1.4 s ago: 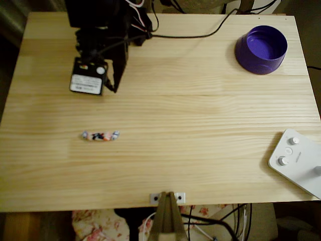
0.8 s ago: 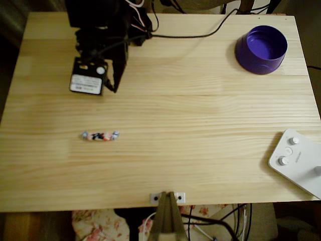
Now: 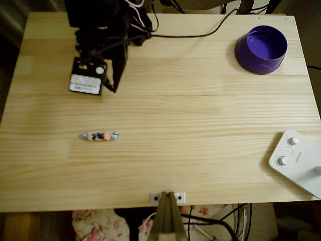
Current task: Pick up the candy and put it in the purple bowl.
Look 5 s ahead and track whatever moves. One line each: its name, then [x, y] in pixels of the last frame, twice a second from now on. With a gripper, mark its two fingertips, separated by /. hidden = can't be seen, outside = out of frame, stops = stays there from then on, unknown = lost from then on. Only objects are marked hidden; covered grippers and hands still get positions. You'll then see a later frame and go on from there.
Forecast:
gripper: [115, 93]/[115, 93] [114, 93]/[114, 93] [108, 94]/[108, 94] [87, 101]/[87, 101] [73, 124]/[73, 124] [90, 133]/[89, 134] [98, 121]/[95, 127] [98, 125]/[93, 138] [102, 128]/[98, 141] [103, 129]/[98, 143] [105, 128]/[100, 141]

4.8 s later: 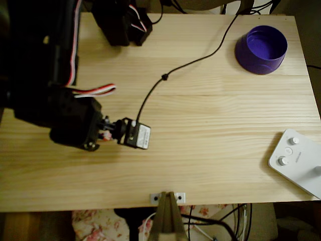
wrapped candy: [100, 136] [100, 136] [100, 133] hidden [144, 86] [178, 61] [225, 30] [260, 19] [283, 15] [282, 27] [271, 55]
gripper: [103, 131]/[98, 144] [105, 128]/[101, 140] [105, 129]/[103, 134] [108, 124]/[105, 129] [127, 102]/[123, 107] [188, 60]/[185, 66] [231, 29]/[230, 34] [267, 10]/[268, 15] [289, 12]/[290, 17] [288, 22]/[289, 27] [285, 30]/[285, 39]

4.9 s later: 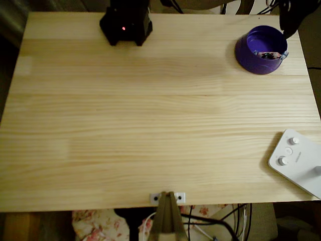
gripper: [285, 30]/[286, 38] [282, 32]/[282, 36] [248, 46]/[248, 46] [184, 81]/[183, 81] [137, 103]/[137, 103] [113, 106]/[113, 106] [117, 96]/[117, 96] [119, 94]/[119, 94] stops

